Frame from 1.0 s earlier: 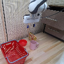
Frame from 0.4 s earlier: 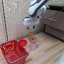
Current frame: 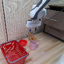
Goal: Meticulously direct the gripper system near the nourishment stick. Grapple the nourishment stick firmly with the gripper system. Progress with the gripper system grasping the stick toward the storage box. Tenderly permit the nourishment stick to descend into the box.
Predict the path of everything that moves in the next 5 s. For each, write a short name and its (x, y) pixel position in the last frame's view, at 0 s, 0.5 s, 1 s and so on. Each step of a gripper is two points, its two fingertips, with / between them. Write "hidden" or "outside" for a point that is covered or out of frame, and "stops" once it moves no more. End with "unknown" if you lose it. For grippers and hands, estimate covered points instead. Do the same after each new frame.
yellow granola bar box: (32, 37) (32, 37) (32, 37) (32, 37) (32, 37) (31, 34) (30, 27) (32, 19) (34, 13) (31, 12) (24, 16)
gripper: (36, 30)/(31, 31) (37, 33)/(32, 34) (35, 36)/(30, 37) (35, 37)/(30, 38) (34, 37)/(31, 38) (32, 34)/(31, 34) (30, 26)/(29, 27) (32, 19)/(30, 19) (34, 13)/(32, 13) (31, 12)/(30, 12) (25, 15)/(23, 15)

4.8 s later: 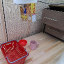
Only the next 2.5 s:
yellow granola bar box: (28, 12) (19, 21) (14, 29) (13, 37) (13, 43) (14, 44)
gripper: (28, 13)/(26, 13) (20, 19)/(18, 20) (13, 27)/(11, 28) (12, 33)/(10, 34) (13, 40)/(11, 40) (14, 41)/(11, 42)

